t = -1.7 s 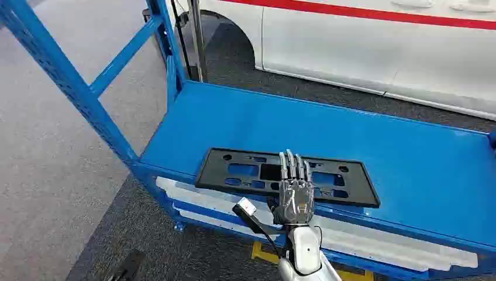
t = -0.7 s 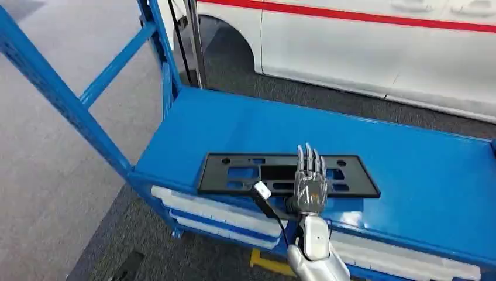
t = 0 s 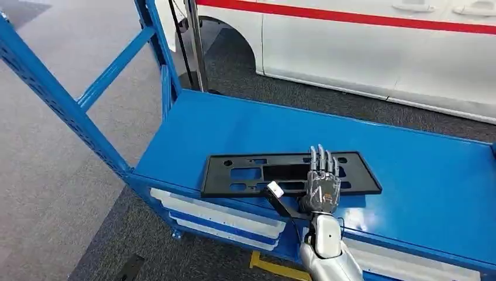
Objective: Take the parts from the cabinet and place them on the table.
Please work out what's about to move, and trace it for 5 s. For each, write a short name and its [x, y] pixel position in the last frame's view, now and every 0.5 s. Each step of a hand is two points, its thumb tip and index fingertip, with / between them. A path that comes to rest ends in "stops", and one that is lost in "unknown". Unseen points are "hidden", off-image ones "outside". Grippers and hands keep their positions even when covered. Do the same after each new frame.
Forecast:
black license plate holder: [291, 175] [297, 172] [302, 170] [341, 162] [398, 158] [404, 176] [411, 194] [391, 190] [411, 198] [415, 198] [418, 204]
right robot hand: [302, 194]/[312, 147] [308, 193]/[315, 161] [313, 191]/[317, 170] [319, 194]/[317, 175] [329, 204]/[316, 191] [338, 219]/[325, 205] [346, 233]/[333, 220] [335, 237]/[322, 226] [351, 243]/[337, 233] [358, 242]/[343, 231] [366, 244]/[351, 233]

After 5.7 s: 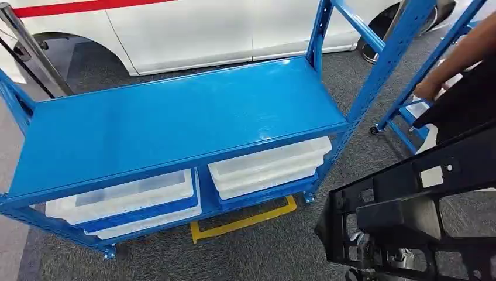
black license plate holder: [422, 213] [428, 216] [433, 219] [436, 217] [425, 200] [412, 185] [409, 191] [417, 203] [425, 210] [431, 213] [432, 213]
right robot hand: [377, 247]/[362, 235] [383, 247]/[368, 235] [389, 247]/[375, 235] [389, 245]/[376, 233] [373, 236]/[359, 224] [360, 227]/[346, 216] [360, 232]/[346, 221] [368, 240]/[354, 228] [377, 246]/[363, 234] [383, 247]/[369, 236] [384, 248]/[370, 235]

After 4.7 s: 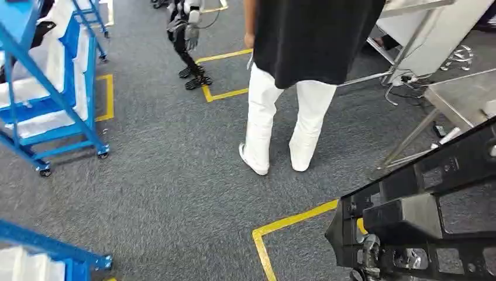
black license plate holder: [432, 213] [432, 213] [428, 208] [424, 206] [421, 205] [420, 203] [419, 202] [450, 193] [484, 187] [491, 181] [455, 151]
right robot hand: [384, 248]/[370, 236] [384, 248]/[370, 236] [384, 249]/[370, 238] [384, 250]/[371, 241] [385, 250]/[372, 241] [385, 249]/[372, 240] [385, 249]/[373, 239] [445, 254]/[452, 242] outside outside [459, 196]/[467, 181]

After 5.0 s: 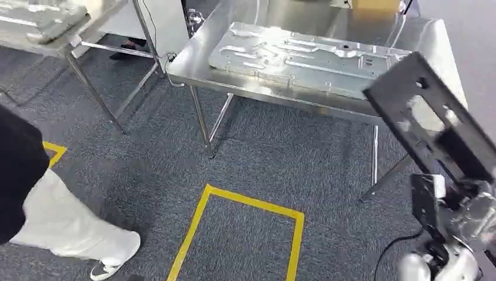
black license plate holder: [452, 149] [363, 119] [353, 115] [357, 115] [362, 119] [366, 120] [355, 129] [342, 145] [344, 153] stops
right robot hand: [459, 196]/[467, 181] [374, 147]/[384, 130] [365, 140]/[374, 123] [369, 140]/[378, 123] [371, 142]/[380, 126] [372, 141]/[381, 125] [362, 147]/[370, 131] [351, 158]/[359, 142] [350, 164]/[358, 149] [349, 161]/[357, 147] [347, 161]/[355, 146]

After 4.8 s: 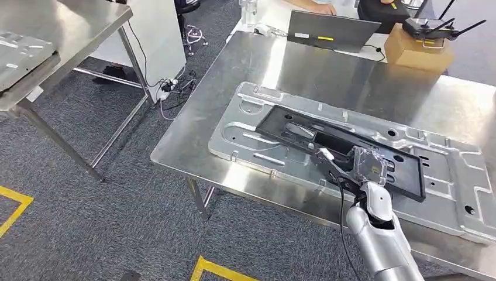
black license plate holder: [341, 151] [341, 150] [335, 148] [326, 144] [298, 137] [286, 134] [273, 148] [265, 159] stops
right robot hand: [347, 162]/[355, 147] [346, 160]/[354, 144] [343, 158]/[353, 140] [339, 153]/[353, 125] [318, 146]/[327, 113] [309, 141]/[317, 104] [311, 141]/[319, 103] [312, 149]/[322, 111] [312, 162]/[324, 122] [311, 159]/[325, 115] [309, 151]/[325, 103]

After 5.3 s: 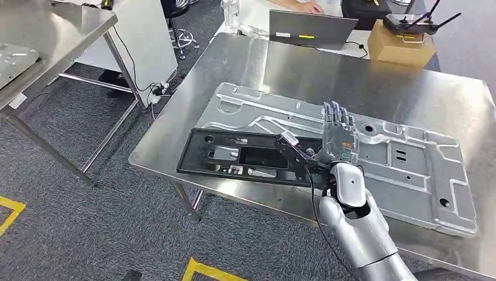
black license plate holder: [262, 158] [263, 157] [263, 146] [259, 126] [256, 106] [258, 89] [259, 80] [272, 78] [309, 87] [352, 98] [394, 108]
right robot hand: [309, 151]/[325, 102] [314, 132]/[343, 75] [316, 132]/[350, 79] [311, 148]/[348, 99] [306, 165]/[347, 119] [301, 195]/[347, 155] [310, 256]/[346, 236] outside outside outside outside

